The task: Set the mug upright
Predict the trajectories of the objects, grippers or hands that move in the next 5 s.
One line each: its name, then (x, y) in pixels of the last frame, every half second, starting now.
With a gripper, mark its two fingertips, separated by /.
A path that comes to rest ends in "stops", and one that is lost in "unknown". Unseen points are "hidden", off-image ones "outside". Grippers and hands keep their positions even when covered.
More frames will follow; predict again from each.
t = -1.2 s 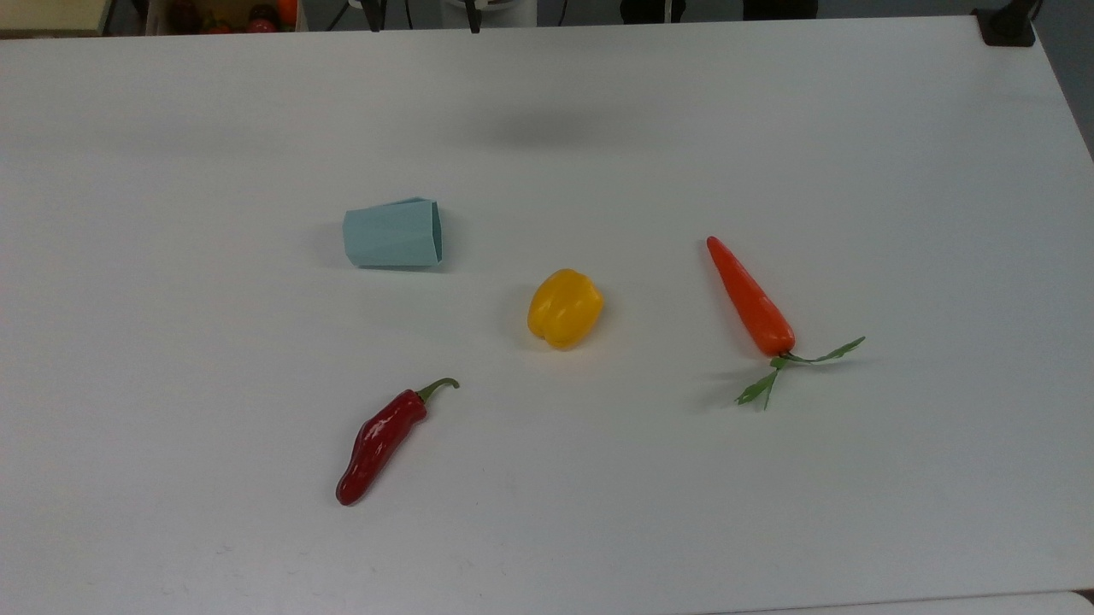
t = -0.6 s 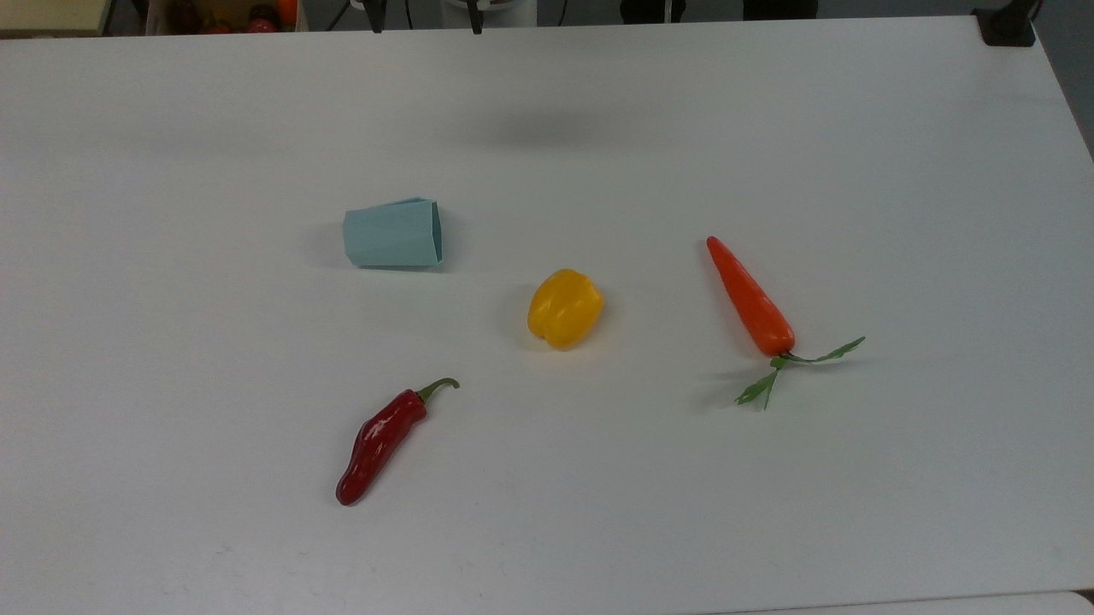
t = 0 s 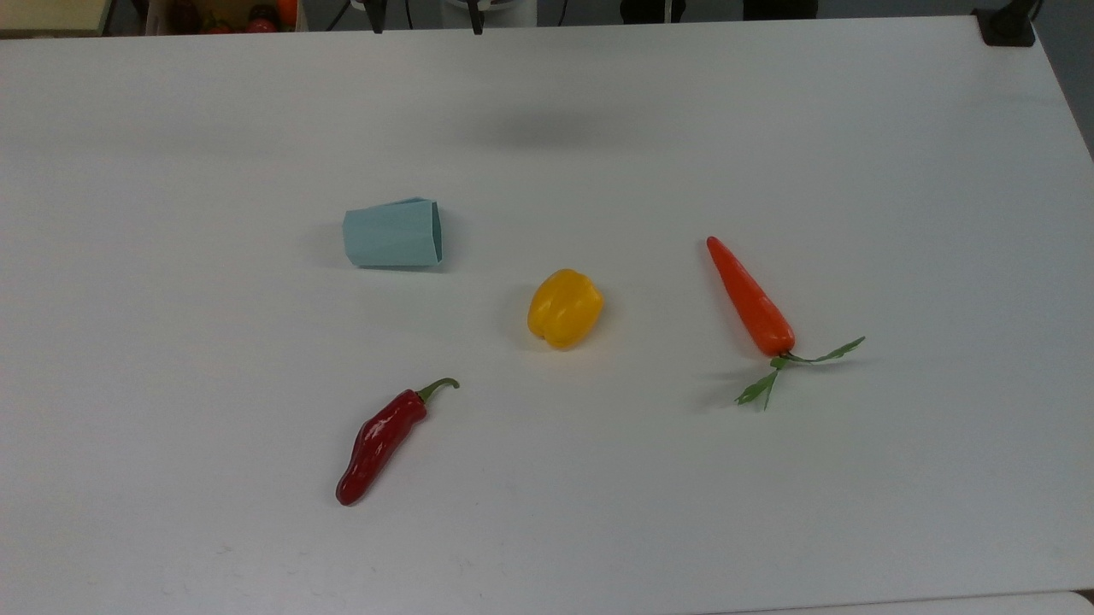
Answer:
gripper: (386, 28)/(475, 29) (386, 35)/(474, 35) (360, 36)/(450, 41) (378, 65)/(466, 83) (408, 142)/(484, 170) (410, 180)/(477, 209) (410, 197)/(475, 224) (392, 203)/(456, 229) (371, 208)/(435, 236) (362, 215)/(420, 239) (371, 226)/(389, 234)

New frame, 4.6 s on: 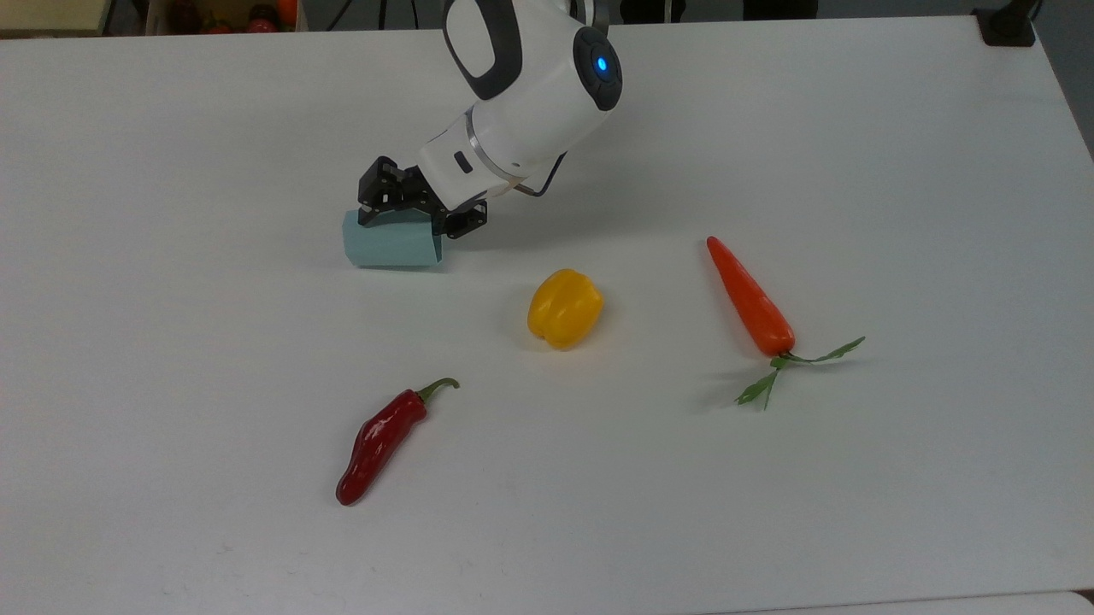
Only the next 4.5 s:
light blue mug: (393, 234) (396, 237) (438, 212) (480, 185) (506, 167) (506, 182) (511, 187) stops
gripper: (365, 218)/(415, 239) (371, 226)/(387, 233) (402, 218)/(408, 220) (447, 192)/(453, 193) (476, 186)/(481, 185) (478, 212)/(483, 211) (482, 215)/(491, 212) (459, 217)/(512, 202) (431, 162)/(508, 142) (348, 8)/outside

